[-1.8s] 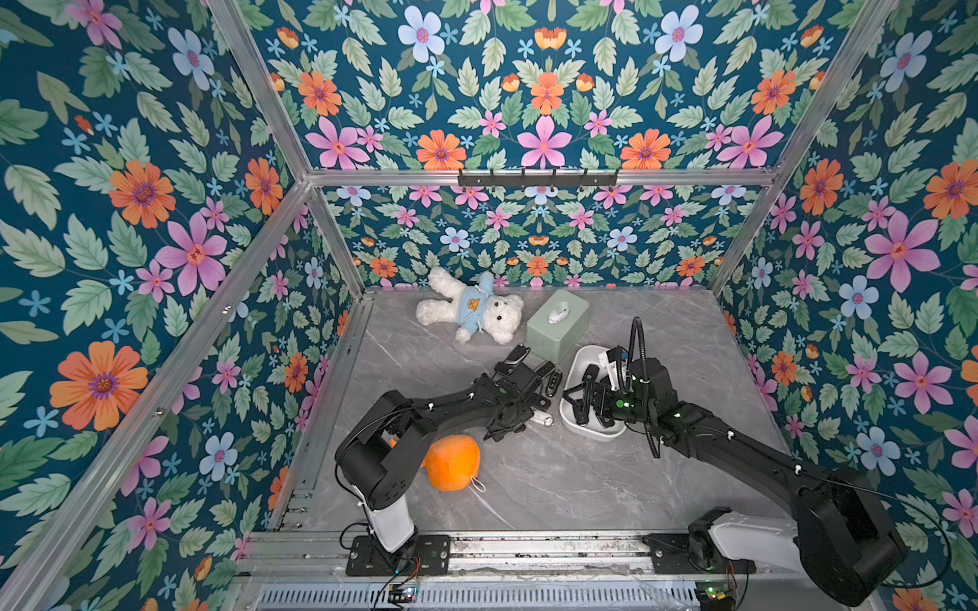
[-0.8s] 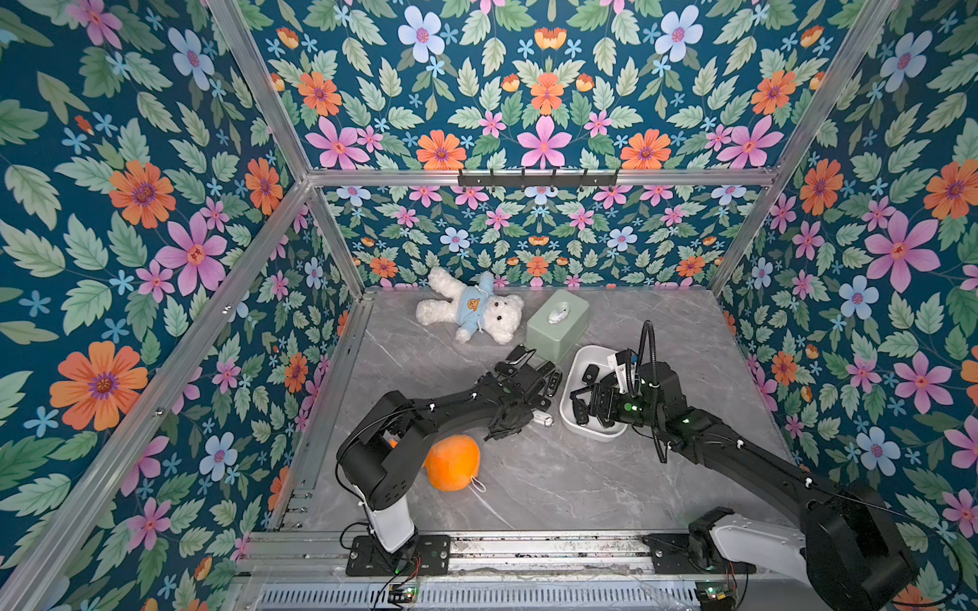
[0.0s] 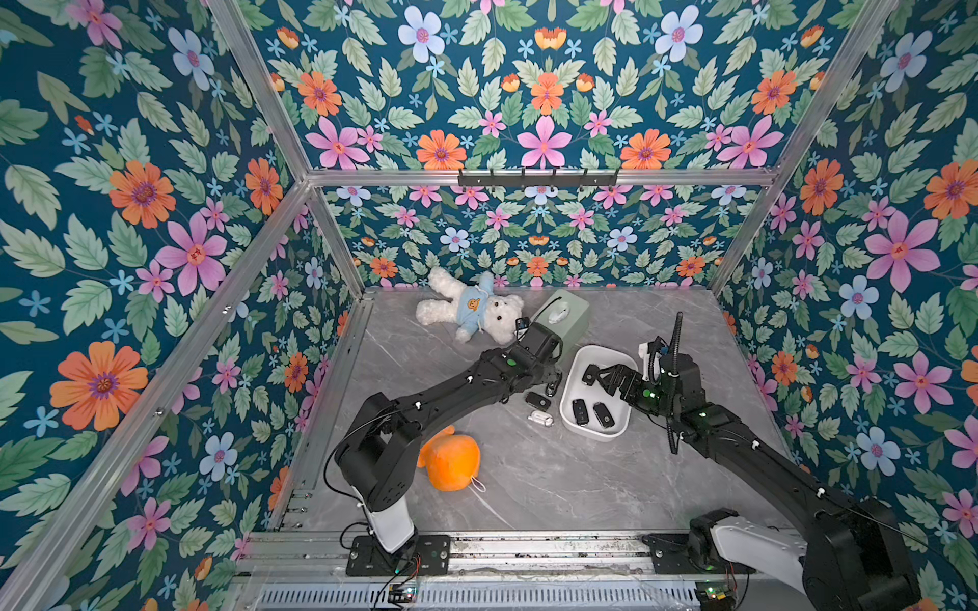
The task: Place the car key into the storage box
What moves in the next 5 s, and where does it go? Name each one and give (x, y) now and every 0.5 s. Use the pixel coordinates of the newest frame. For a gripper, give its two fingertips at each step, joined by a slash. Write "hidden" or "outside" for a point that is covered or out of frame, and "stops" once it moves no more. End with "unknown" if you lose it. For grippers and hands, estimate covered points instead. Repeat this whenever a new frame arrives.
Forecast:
black car key: (512, 393) hidden hidden hidden (590, 397) stops
left gripper: (507, 393)/(520, 394) (546, 388)/(558, 390) (578, 392)/(590, 395) (583, 395)/(597, 399) (584, 393)/(602, 398) (568, 384)/(588, 390) (532, 376)/(552, 380) (507, 375)/(528, 374) (489, 378)/(512, 372) (488, 380)/(510, 372) (498, 382)/(516, 370)
right gripper: (596, 373)/(608, 391) (613, 377)/(623, 396) (622, 380)/(630, 398) (624, 383)/(633, 402) (625, 384)/(634, 402) (622, 377)/(632, 396) (617, 367)/(628, 387) (612, 364)/(624, 384) (607, 365)/(620, 385) stops

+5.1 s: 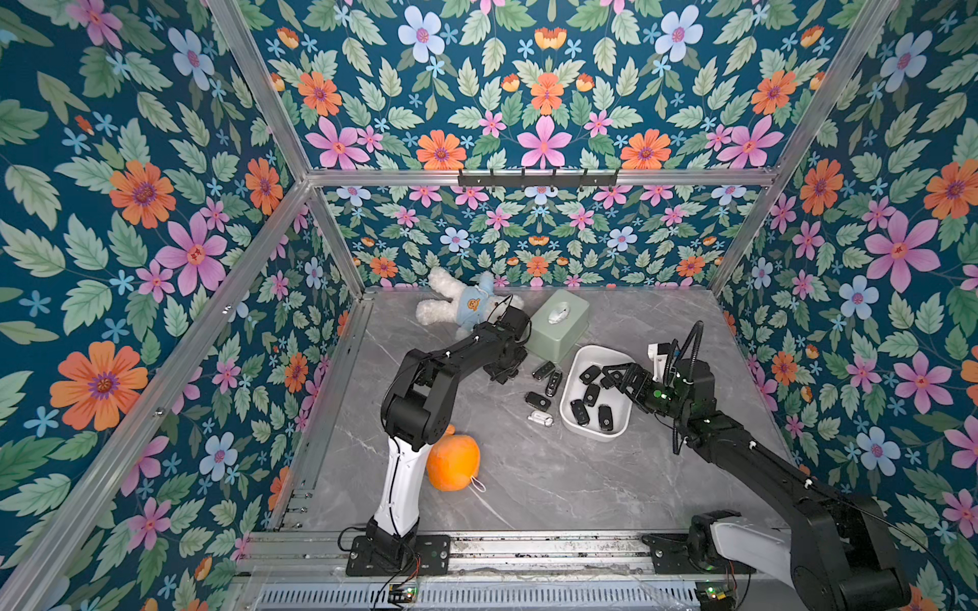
black key fob: (504, 371) (495, 377) (494, 379) (491, 376) (487, 364) hidden hidden hidden (610, 394) stops
left gripper: (500, 382)/(516, 370) (486, 388)/(504, 379) (485, 387)/(500, 383) (482, 382)/(497, 381) (480, 367)/(494, 367) (523, 375)/(537, 376) (575, 388)/(587, 387) (599, 392)/(611, 390) (605, 397)/(617, 393) (608, 403)/(624, 393) (608, 393)/(624, 380)
right gripper: (602, 367)/(616, 386) (602, 367)/(616, 386) (603, 367)/(617, 386) (605, 364)/(619, 384) (605, 364)/(619, 383) (615, 368)/(627, 387) (623, 382)/(633, 400) (625, 387)/(635, 406) (626, 388)/(637, 408) (628, 386)/(639, 406) (629, 379)/(638, 398)

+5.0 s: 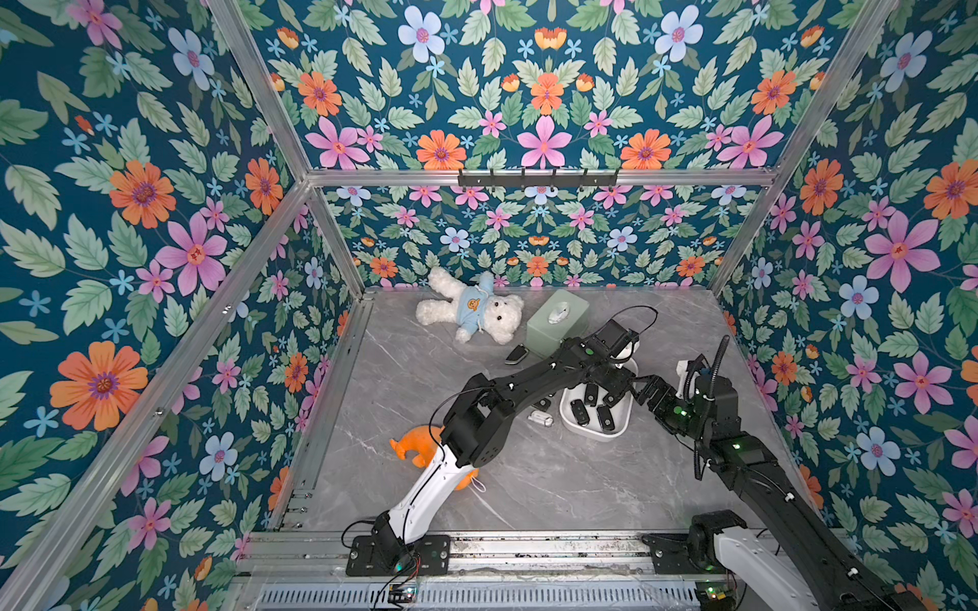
left gripper: (610, 394)/(627, 382) (579, 371)/(590, 357) (529, 370)/(533, 352) (491, 372)/(483, 354) (483, 374)/(469, 360) (483, 374)/(466, 362) (483, 375)/(466, 363) (483, 376)/(466, 364) (483, 375)/(465, 362) (482, 372)/(463, 361) (480, 365)/(462, 354)
right gripper: (630, 380)/(639, 399) (620, 360)/(634, 383) (571, 367)/(588, 386) (528, 382)/(538, 399) (517, 391)/(525, 410) (514, 399)/(523, 419) (515, 405)/(525, 425) (515, 412)/(527, 432) (524, 424)/(538, 425) (528, 427)/(542, 421) (524, 411)/(536, 407)

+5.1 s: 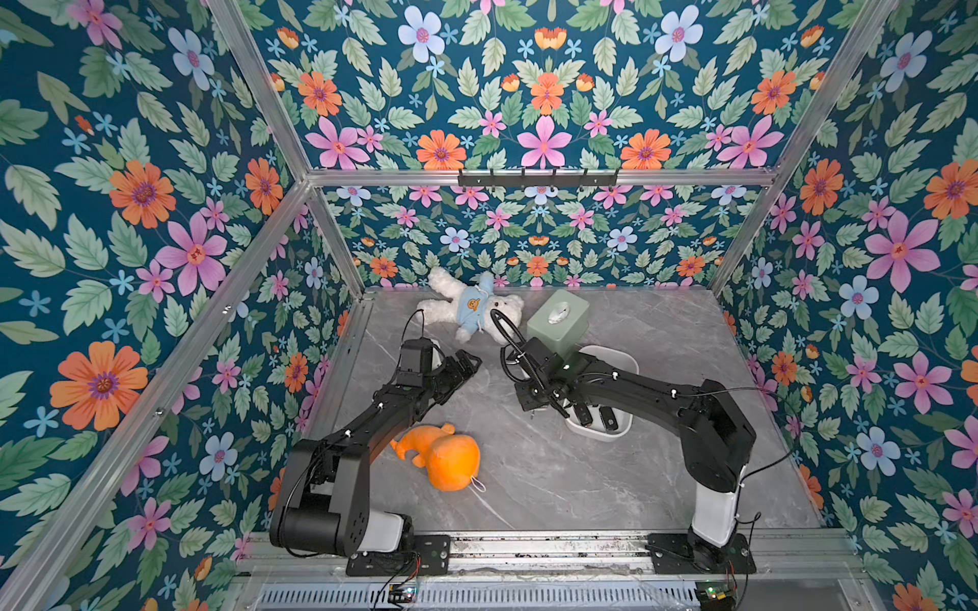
left gripper: (480, 364)/(462, 353) (486, 360)/(468, 350) (506, 364)/(491, 351) (515, 367)/(500, 354) (515, 368)/(500, 356) (513, 373)/(498, 360) (510, 368)/(497, 356) (500, 364)/(497, 345) (511, 351)/(513, 333) (512, 361)/(522, 347) (514, 362)/(527, 347)
right gripper: (523, 406)/(535, 403) (550, 385)/(561, 385) (582, 377)/(593, 382) (581, 380)/(590, 386) (576, 383)/(585, 391) (575, 385)/(584, 394) (572, 382)/(585, 394) (577, 361)/(582, 380) (584, 353)/(585, 379) stops

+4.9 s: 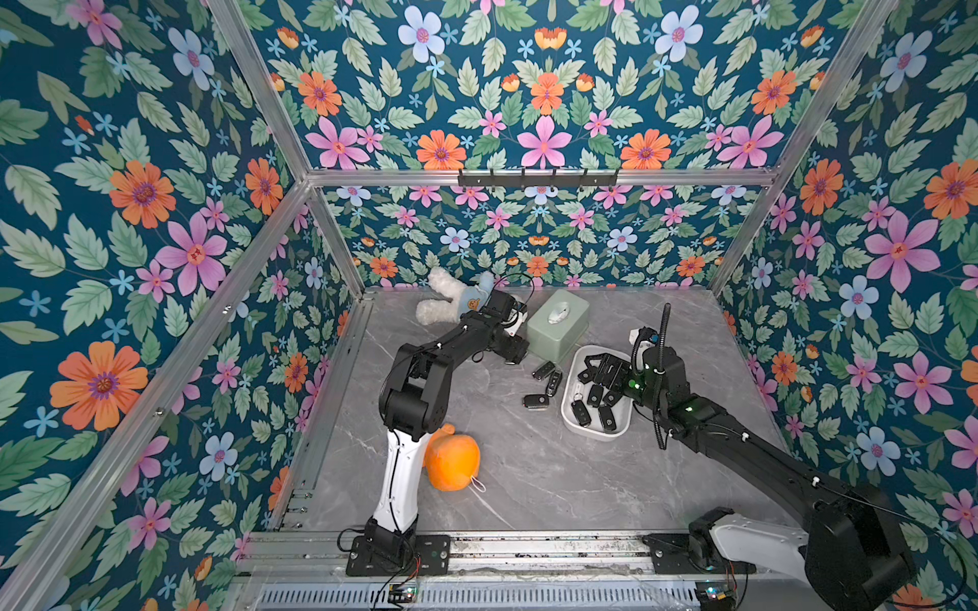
silver-edged black car key: (516, 354) (516, 354) (516, 354) (513, 354) (520, 354) (549, 356) (579, 362) (593, 373) stops
left gripper: (513, 362)/(527, 347) (515, 364)/(527, 348) (513, 362)/(524, 348) (510, 362)/(521, 347) (516, 362)/(526, 347) (546, 363)/(556, 349) (575, 370)/(586, 356) (589, 381)/(601, 369) (591, 382)/(604, 367) (590, 380)/(605, 361) (568, 377)/(576, 358)
right gripper: (587, 357)/(590, 380) (587, 357)/(590, 380) (587, 357)/(590, 380) (587, 356)/(590, 379) (585, 354)/(590, 377) (598, 361)/(602, 384) (615, 372)/(620, 393) (625, 376)/(631, 396) (624, 371)/(632, 392) (620, 364)/(630, 385) (594, 356)/(606, 379)

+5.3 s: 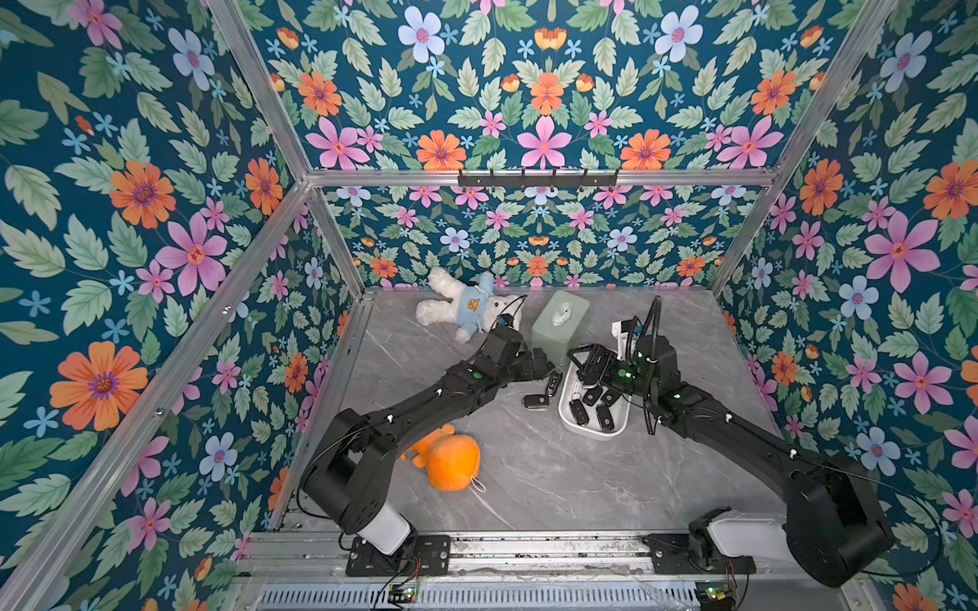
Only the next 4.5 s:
left gripper: (546, 374)/(547, 357) (501, 384)/(494, 364) (485, 388)/(478, 371) stops
right gripper: (570, 351)/(582, 376) (533, 364)/(547, 379) (517, 377)/(531, 392) (514, 387)/(532, 399) (512, 396)/(536, 403) (516, 406)/(542, 411) (519, 412)/(542, 415) (524, 417)/(542, 413) (526, 417)/(542, 412) (533, 397)/(550, 394)

